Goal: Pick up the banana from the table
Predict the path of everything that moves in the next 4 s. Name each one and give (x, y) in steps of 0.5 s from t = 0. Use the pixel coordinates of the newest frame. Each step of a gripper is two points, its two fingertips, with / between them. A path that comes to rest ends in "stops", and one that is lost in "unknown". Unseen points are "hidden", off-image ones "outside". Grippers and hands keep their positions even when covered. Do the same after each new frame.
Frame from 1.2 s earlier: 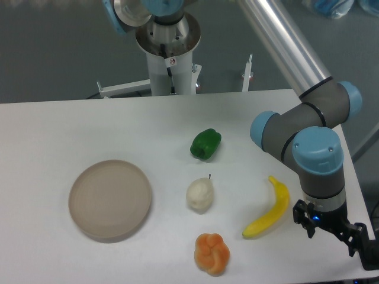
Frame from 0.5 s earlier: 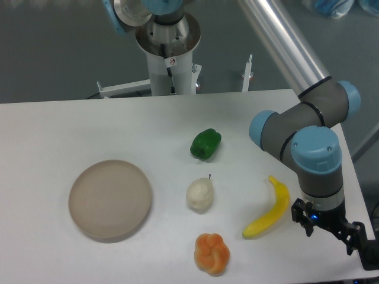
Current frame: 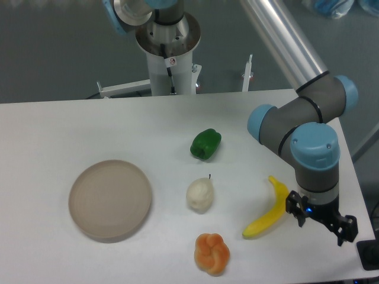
yellow banana: (272, 211) (272, 211) (272, 211) (272, 211) (275, 212) (279, 212) (281, 212) (280, 210) (280, 209)
gripper: (343, 246)/(305, 228) (310, 217)/(278, 199) (299, 219)/(268, 202) (293, 222)/(264, 206) (282, 217)/(270, 210) (279, 214)/(276, 213) (293, 212)/(289, 210) (290, 208)/(286, 206) (293, 209)/(289, 207)

